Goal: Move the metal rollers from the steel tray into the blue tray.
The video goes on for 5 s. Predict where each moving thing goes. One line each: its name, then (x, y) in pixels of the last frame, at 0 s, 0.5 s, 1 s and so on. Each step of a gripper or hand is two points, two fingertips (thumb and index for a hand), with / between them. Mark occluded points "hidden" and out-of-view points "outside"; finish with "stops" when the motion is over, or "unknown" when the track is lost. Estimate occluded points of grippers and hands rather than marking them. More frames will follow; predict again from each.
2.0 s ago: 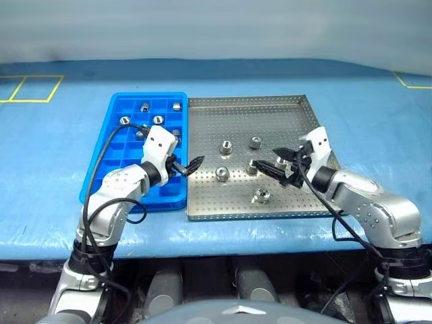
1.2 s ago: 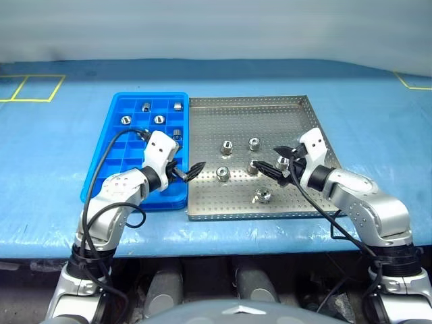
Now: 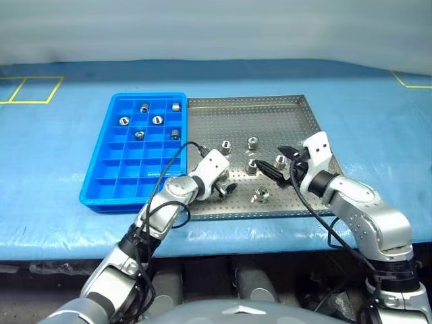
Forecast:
metal roller: (222, 175) (225, 177) (226, 175) (228, 173) (226, 170) (207, 134) (137, 145) hidden hidden (120, 150) (113, 152)
metal roller: (225, 147) (225, 147) (225, 147) (226, 147) (226, 147) (226, 147) (236, 148) (235, 148) (234, 148) (229, 147) hidden
metal roller: (253, 143) (252, 143) (252, 143) (253, 144) (253, 144) (253, 144) (264, 146) (263, 146) (261, 146) (256, 144) (252, 143)
metal roller: (251, 167) (251, 166) (252, 166) (252, 166) (252, 166) (251, 167) (261, 171) (260, 171) (259, 170) (256, 167) (251, 166)
metal roller: (280, 162) (279, 162) (280, 162) (281, 162) (281, 162) (280, 162) hidden hidden (290, 166) (283, 164) (278, 162)
left gripper: (237, 184)/(215, 168) (235, 180)/(219, 171) (239, 180)/(220, 169) (245, 180)/(220, 166) (235, 173)/(219, 166) (219, 134)/(201, 130) (146, 142)/(129, 143) (141, 143)/(118, 143) (162, 141)/(128, 138) (238, 142)/(211, 133) (236, 146)/(207, 135)
right gripper: (255, 161)/(277, 148) (260, 154)/(286, 144) (259, 150)/(285, 141) (258, 150)/(283, 142) (259, 152)/(283, 144) (245, 155)/(268, 143) (222, 168)/(241, 150) (222, 165)/(242, 148) (226, 162)/(246, 147) (238, 160)/(261, 147) (242, 160)/(267, 148)
human hand: outside outside outside outside outside outside outside outside (392, 221)/(394, 213) (344, 171)/(341, 165) (271, 145)/(268, 140)

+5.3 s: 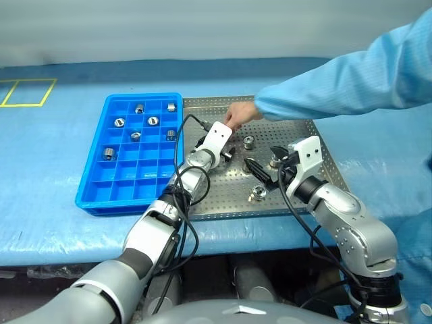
metal roller: (109, 154) (109, 154) (108, 154) (108, 155) (107, 155) (107, 155) (113, 150) (120, 145) (128, 117) hidden hidden
metal roller: hidden (222, 185) (219, 185) (212, 174) (205, 160) (198, 145) hidden hidden hidden hidden (96, 200)
metal roller: (249, 142) hidden (248, 142) (247, 142) (247, 142) (246, 142) (252, 143) (258, 145) (262, 146) (254, 144) (246, 142)
metal roller: (248, 165) (248, 165) (248, 165) (248, 165) (247, 165) (246, 165) (251, 166) (256, 167) (260, 169) (253, 167) (246, 165)
metal roller: (259, 192) (259, 192) (258, 192) (257, 192) (257, 192) (257, 192) (261, 193) (266, 194) (269, 195) (263, 193) (256, 192)
left gripper: (234, 148)/(205, 136) (234, 149)/(204, 138) (244, 161)/(224, 143) (237, 158)/(221, 141) (225, 151)/(210, 138) (213, 144)/(200, 135) (177, 145)/(154, 141) (151, 159)/(119, 157) (132, 164)/(92, 165) (182, 167)/(151, 162) (232, 171)/(210, 158)
right gripper: (244, 159)/(270, 148) (244, 159)/(269, 147) (244, 163)/(269, 151) (243, 171)/(267, 158) (242, 181)/(265, 166) (241, 190)/(263, 173) (238, 187)/(260, 171) (236, 183)/(258, 169) (236, 180)/(259, 166) (245, 180)/(268, 167) (253, 180)/(278, 168)
human hand: (227, 130)/(224, 125) (237, 155)/(234, 151) (357, 173)/(352, 168) (393, 186)/(387, 180) (399, 198)/(393, 192) (406, 210)/(400, 204) (321, 190)/(315, 184) (213, 163)/(207, 158) (130, 117)/(128, 110) (253, 168)/(249, 159) (376, 219)/(369, 208)

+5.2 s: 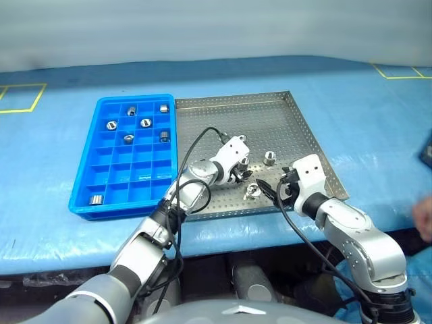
metal roller: hidden hidden hidden hidden hidden (309, 183) (292, 175) (275, 168) (267, 165) hidden (303, 180)
metal roller: (96, 200) (93, 202) (91, 204) (99, 198) (107, 192) (110, 191) (93, 204) (76, 217) (72, 221) (89, 206) (104, 195)
metal roller: (242, 141) (239, 141) (237, 140) (245, 142) (254, 144) (261, 145) hidden hidden hidden (169, 141) hidden
metal roller: (243, 164) (225, 148) (204, 128) hidden hidden hidden hidden (75, 173) (74, 173) (94, 161) (110, 152)
metal roller: (269, 159) (267, 158) (266, 157) hidden hidden hidden hidden (246, 153) (246, 153) (263, 157) hidden
metal roller: (253, 191) (251, 190) (250, 190) (257, 192) (264, 193) (266, 193) (251, 190) (237, 187) (234, 186) (248, 189) (260, 192)
left gripper: (252, 172)/(234, 157) (237, 151)/(218, 141) (215, 126)/(198, 122) (188, 129)/(162, 126) (161, 132)/(127, 129) (158, 131)/(122, 129) (193, 136)/(161, 131) (227, 141)/(201, 134) (223, 140)/(206, 136) (187, 139)/(169, 137) (165, 146)/(140, 147)
right gripper: (257, 180)/(282, 168) (249, 180)/(274, 168) (240, 180)/(264, 166) (240, 181)/(263, 167) (240, 182)/(263, 168) (243, 181)/(265, 168) (248, 183)/(272, 171) (253, 185)/(279, 174) (251, 184)/(277, 172) (236, 182)/(258, 165) (232, 181)/(254, 164)

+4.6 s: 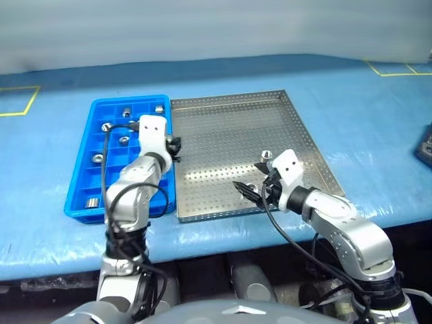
metal roller: hidden (304, 180) (308, 182) hidden hidden hidden (315, 189) (320, 193) (323, 194) hidden (310, 184)
metal roller: (92, 203) (105, 194) (109, 191) (105, 194) (105, 194) hidden hidden hidden (121, 184) (108, 191) (110, 190)
metal roller: (169, 141) hidden hidden (126, 173) (126, 173) (130, 171) (138, 167) (143, 165) hidden (131, 171) (132, 170)
metal roller: (98, 159) (111, 151) (115, 147) (113, 151) (113, 151) (118, 150) (127, 146) (134, 143) (132, 144) (118, 149) (119, 148)
metal roller: (266, 157) hidden hidden (280, 161) (282, 158) (235, 146) (175, 135) (166, 143) (169, 149) (158, 151) (159, 150)
metal roller: (250, 190) (261, 193) (264, 194) (261, 193) (261, 193) hidden hidden hidden hidden (266, 194) (256, 187)
left gripper: (180, 138)/(162, 137) (164, 148)/(136, 150) (171, 159)/(136, 158) (223, 169)/(199, 156) (221, 176)/(196, 162) (194, 170)/(165, 160) (163, 163)/(131, 158) (167, 162)/(135, 157) (190, 162)/(162, 152) (228, 175)/(205, 157) (212, 170)/(189, 154)
right gripper: (233, 182)/(254, 164) (233, 180)/(254, 164) (243, 174)/(264, 160) (274, 159)/(294, 151) (273, 159)/(288, 151) (227, 147)/(241, 139) (169, 139)/(183, 129) (163, 140)/(177, 130) (196, 131)/(214, 119) (259, 180)/(274, 169) (248, 189)/(262, 178)

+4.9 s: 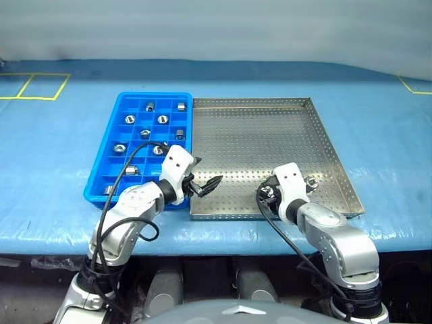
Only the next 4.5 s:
metal roller: (310, 184) (311, 185) (316, 189) (317, 190) hidden (306, 182) (257, 160) (191, 159) (188, 167) (180, 169)
metal roller: (132, 170) hidden (139, 166) (138, 167) (134, 169) (130, 171) (127, 172) (144, 165) (146, 164) (134, 169)
metal roller: (119, 148) hidden (127, 146) hidden (121, 147) (117, 150) (114, 151) (133, 143) hidden (122, 146)
metal roller: (159, 151) (161, 150) (167, 148) (166, 149) (161, 151) (157, 151) hidden (171, 148) (173, 147) hidden
metal roller: (267, 193) (212, 161) (167, 178) (163, 180) hidden hidden hidden (163, 184) (166, 183) (155, 188)
left gripper: (223, 176)/(201, 159) (171, 143)/(140, 136) (155, 140)/(122, 136) (183, 155)/(154, 147) (231, 177)/(209, 162) (236, 181)/(215, 165) (209, 159)/(184, 146) (145, 142)/(111, 140) (162, 152)/(130, 146) (203, 149)/(176, 137)
right gripper: (260, 196)/(273, 184) (200, 163)/(217, 155) (158, 182)/(173, 170) (190, 179)/(206, 167) (277, 162)/(298, 151) (292, 175)/(314, 173) (248, 159)/(265, 152) (180, 159)/(196, 151) (180, 157)/(197, 140) (274, 150)/(297, 143)

